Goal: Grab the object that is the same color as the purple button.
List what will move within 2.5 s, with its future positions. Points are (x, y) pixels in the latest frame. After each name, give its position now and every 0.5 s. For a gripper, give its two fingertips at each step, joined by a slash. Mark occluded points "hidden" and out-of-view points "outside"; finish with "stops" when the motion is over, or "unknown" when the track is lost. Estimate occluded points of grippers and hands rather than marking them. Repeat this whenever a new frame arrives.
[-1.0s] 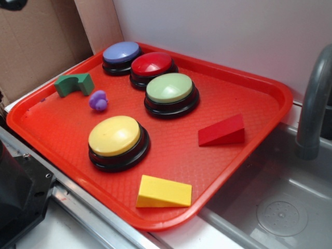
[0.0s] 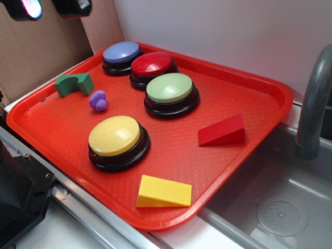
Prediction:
purple rubber duck: (99, 101) (99, 101) (99, 101) (99, 101) (100, 101) (94, 90)
robot's right gripper: (38, 22)/(77, 19) (71, 55)/(111, 45) (74, 87)/(112, 76) (81, 105)/(117, 95) (89, 108)/(114, 100) (86, 89)/(110, 83)

